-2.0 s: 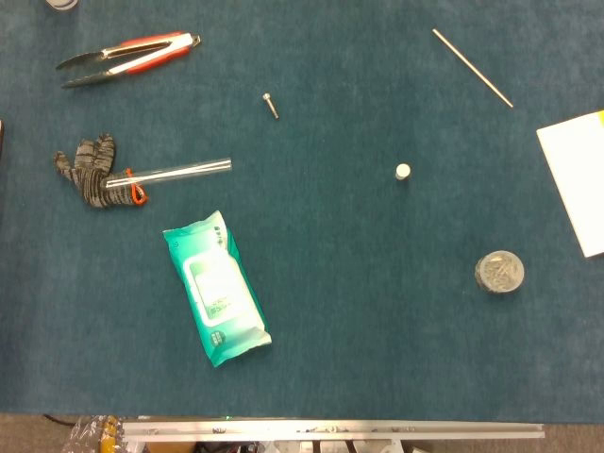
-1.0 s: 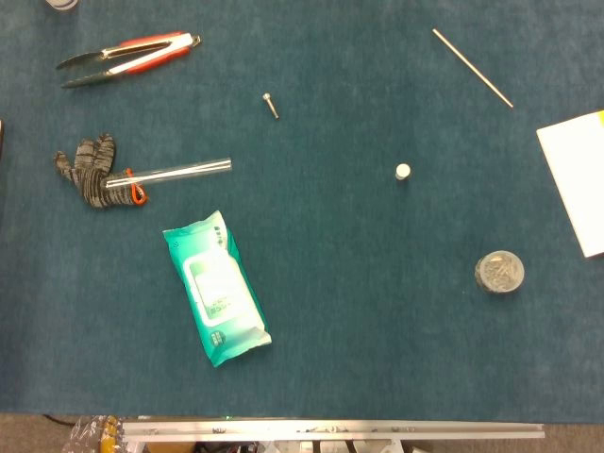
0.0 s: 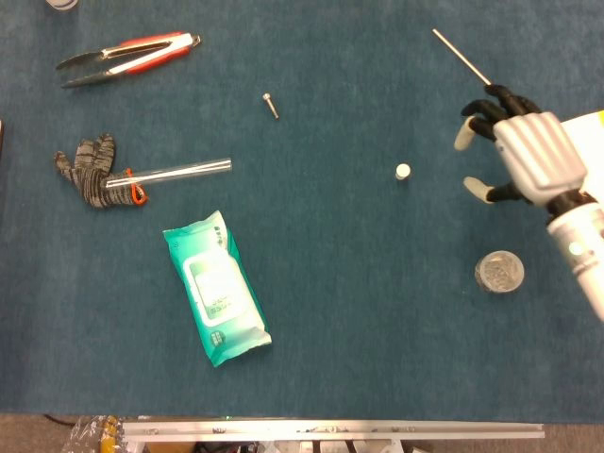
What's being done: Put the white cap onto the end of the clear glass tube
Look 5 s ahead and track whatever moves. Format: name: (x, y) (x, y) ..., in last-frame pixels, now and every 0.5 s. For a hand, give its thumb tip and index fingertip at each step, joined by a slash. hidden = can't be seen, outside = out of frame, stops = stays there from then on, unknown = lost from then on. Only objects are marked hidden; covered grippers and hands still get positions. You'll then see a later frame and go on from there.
white cap: (403, 172) (403, 172) (403, 172) (403, 172) (403, 172) (401, 172) (399, 169) (414, 149) (442, 124) (459, 114) (469, 113)
left robot hand: outside outside outside outside outside outside outside outside (49, 229)/(54, 180) (118, 205)/(124, 162) (161, 189)/(167, 155)
right robot hand: (466, 180)/(459, 147) (436, 183)/(428, 155) (419, 181)/(412, 157) (406, 180)/(399, 161) (406, 179)/(400, 163) (403, 180)/(399, 164) (399, 177)/(396, 162) (414, 158)/(411, 142) (442, 133)/(441, 115) (459, 125)/(459, 105) (469, 124)/(468, 104)

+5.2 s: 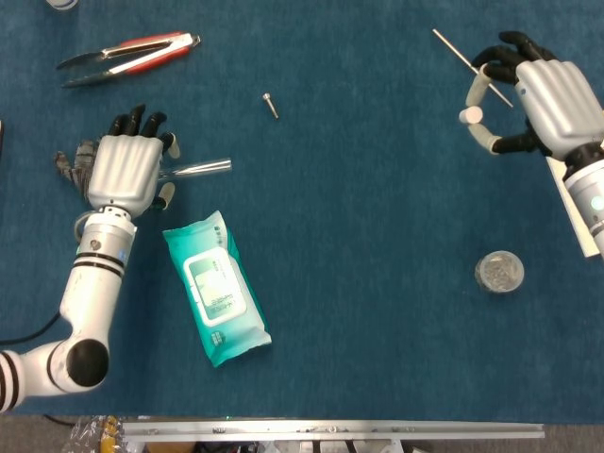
white cap: (471, 115) (480, 115) (485, 115) (488, 113) (490, 112) (489, 110) (474, 111) (434, 124) (388, 143) (355, 153) (339, 156)
clear glass tube: (167, 175) (167, 175) (170, 173) (176, 173) (187, 175) (206, 177) (233, 181) (256, 183) (265, 177) (270, 173) (275, 176)
left robot hand: (171, 184)/(176, 156) (171, 180)/(173, 157) (173, 179)/(174, 160) (179, 180)/(180, 166) (191, 182)/(191, 168) (209, 185)/(209, 170) (234, 189)/(235, 173) (255, 192)/(257, 175) (264, 187)/(265, 169) (269, 183)/(270, 165) (274, 186)/(275, 168)
right robot hand: (471, 126)/(470, 106) (480, 126)/(480, 106) (485, 125)/(484, 105) (488, 123)/(488, 104) (490, 122)/(490, 102) (489, 121)/(489, 100) (474, 121)/(475, 100) (436, 134)/(435, 113) (392, 153)/(389, 132) (358, 163)/(355, 142) (342, 166)/(339, 145)

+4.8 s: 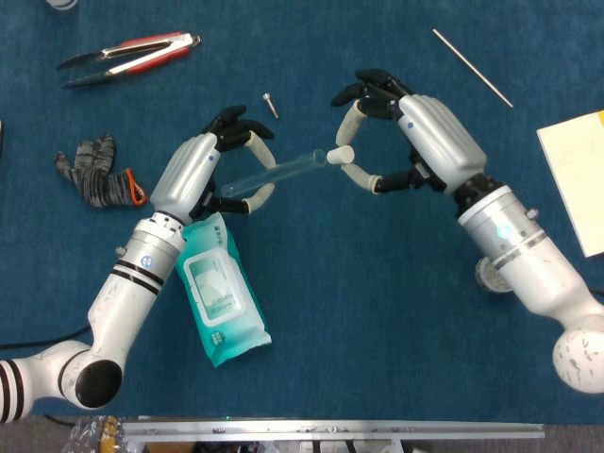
white cap: (341, 156) (336, 157) (334, 161) (333, 162) (332, 163) (330, 163) (327, 166) (321, 166) (305, 174) (279, 184) (275, 194)
clear glass tube: (273, 175) (279, 177) (281, 181) (281, 180) (280, 180) (280, 182) (274, 181) (263, 178) (241, 178) (213, 185) (209, 190)
left robot hand: (272, 185)/(273, 167) (277, 188)/(278, 170) (281, 191)/(282, 173) (281, 190)/(283, 172) (281, 189)/(283, 171) (283, 191)/(284, 173) (278, 189)/(279, 172) (265, 186)/(266, 169) (238, 186)/(239, 169) (214, 193)/(216, 176) (215, 198)/(218, 183)
right robot hand: (343, 165)/(341, 144) (340, 167)/(336, 146) (338, 171)/(334, 150) (337, 173)/(333, 152) (336, 173)/(332, 152) (334, 173)/(331, 153) (331, 175)/(326, 153) (334, 171)/(319, 138) (351, 156)/(333, 112) (395, 143)/(377, 96) (438, 141)/(419, 92)

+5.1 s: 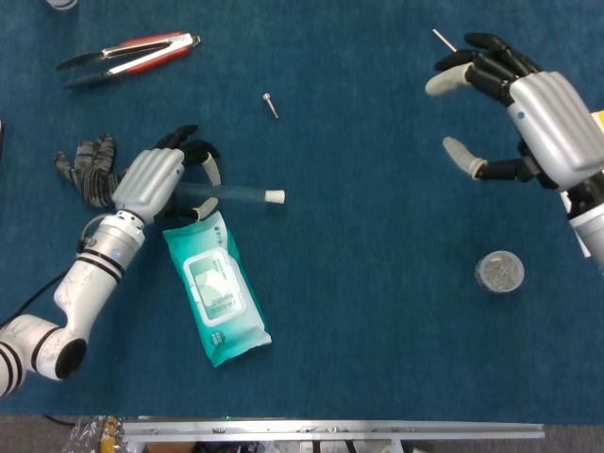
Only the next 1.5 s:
left robot hand: (215, 199)/(218, 184) (205, 193)/(218, 146) (113, 170)/(121, 104) outside
right robot hand: (446, 141)/(428, 91) (473, 135)/(458, 83) (563, 153)/(552, 101) outside

